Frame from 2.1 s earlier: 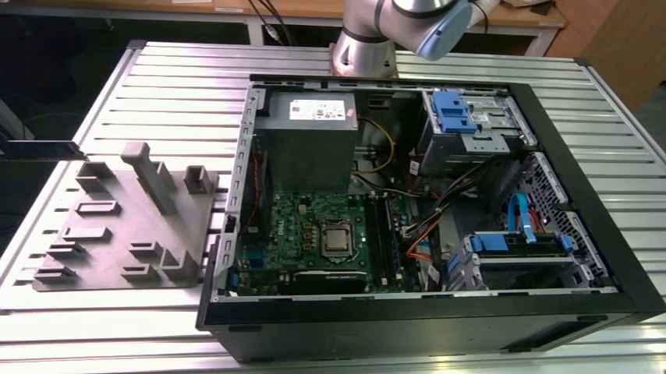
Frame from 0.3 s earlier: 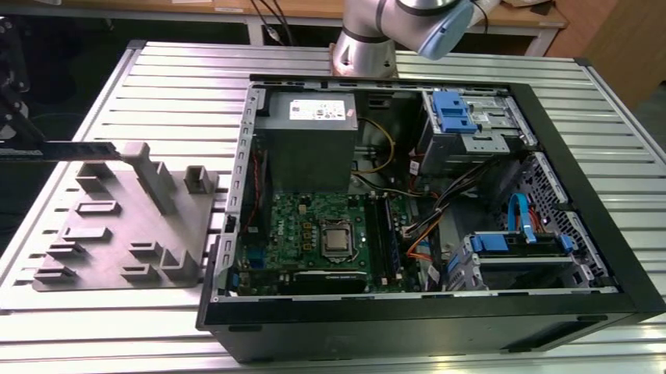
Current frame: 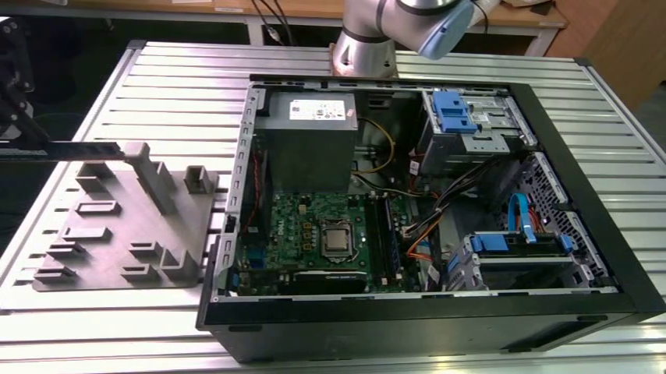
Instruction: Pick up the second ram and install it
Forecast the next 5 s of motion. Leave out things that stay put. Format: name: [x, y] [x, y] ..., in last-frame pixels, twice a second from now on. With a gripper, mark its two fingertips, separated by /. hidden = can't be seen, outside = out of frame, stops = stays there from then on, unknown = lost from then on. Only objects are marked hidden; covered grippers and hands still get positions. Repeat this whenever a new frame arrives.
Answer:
blue RAM stick: [49, 152] [63, 152] [79, 152] [96, 152] [108, 152] [125, 152] [143, 152] [161, 152] [181, 152] [202, 153] [222, 153]
gripper: [35, 159]/[35, 159] [49, 159]/[49, 159] [63, 159]/[63, 159] [77, 159]/[77, 159] [93, 159]/[93, 159] [111, 159]/[111, 159] [130, 158]/[130, 158] [148, 158]/[148, 158] [167, 158]/[167, 158] [187, 158]/[187, 158] [207, 158]/[207, 158]

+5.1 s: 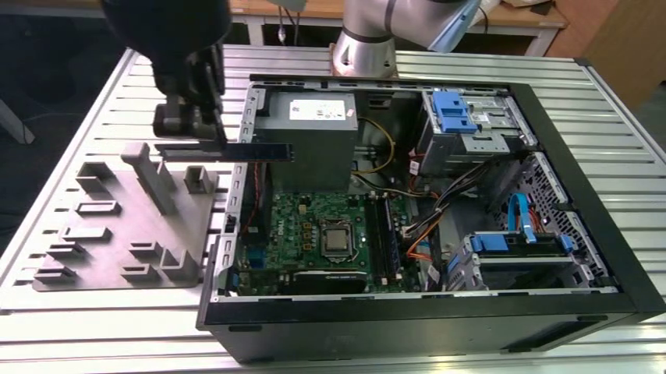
blue RAM stick: [226, 153] [242, 153] [259, 153] [275, 153] [293, 153] [311, 153] [325, 154] [343, 154] [354, 155] [363, 156] [368, 159]
gripper: [211, 158]/[211, 158] [230, 158]/[230, 158] [247, 157]/[247, 157] [265, 157]/[265, 157] [284, 157]/[284, 157] [302, 157]/[302, 157] [319, 157]/[319, 157] [334, 157]/[334, 157] [346, 157]/[346, 157] [357, 158]/[357, 158] [361, 160]/[361, 160]

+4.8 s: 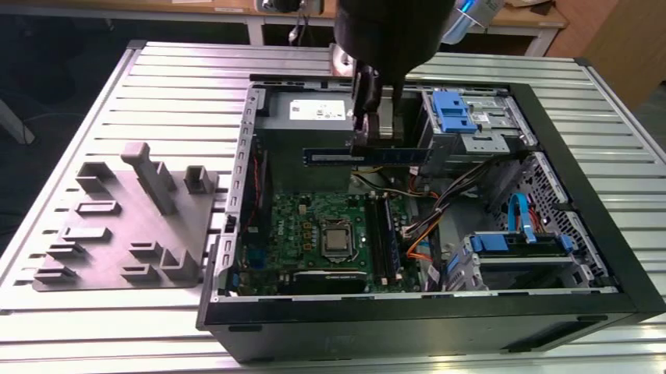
blue RAM stick: [367, 157] [368, 161] [368, 166] [368, 171] [366, 176] [365, 181] [365, 184] stops
gripper: [359, 159]/[359, 159] [362, 163]/[362, 163] [361, 168]/[361, 168] [361, 174]/[361, 174] [360, 179]/[360, 179] [359, 183]/[359, 183] stops

